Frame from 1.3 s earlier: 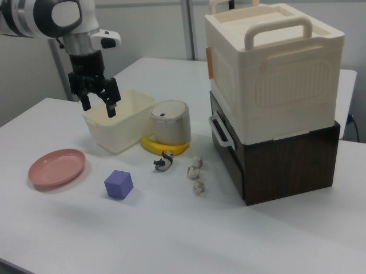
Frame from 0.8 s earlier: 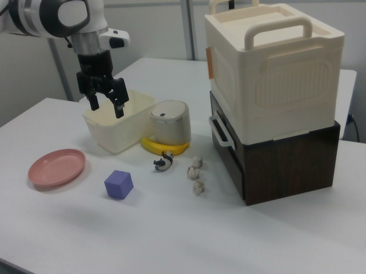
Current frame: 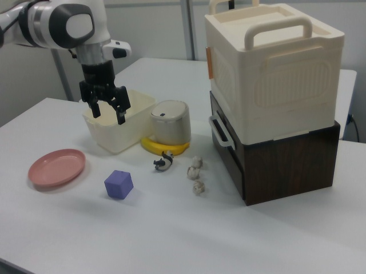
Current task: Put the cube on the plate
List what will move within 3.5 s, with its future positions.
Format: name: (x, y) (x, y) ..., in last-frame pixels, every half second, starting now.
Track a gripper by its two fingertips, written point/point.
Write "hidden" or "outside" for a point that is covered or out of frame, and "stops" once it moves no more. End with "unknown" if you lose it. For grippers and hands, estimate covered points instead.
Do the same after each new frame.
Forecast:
purple cube: (119, 184) (119, 184) (119, 184) (119, 184) (114, 174) (99, 169) (80, 167) (61, 165)
gripper: (121, 123)/(99, 117) (133, 138)/(111, 132) (128, 169)/(106, 164) (130, 175)/(108, 170) (124, 181)/(111, 179) (94, 148)/(81, 145) (58, 158)/(48, 154) (62, 142)/(47, 137)

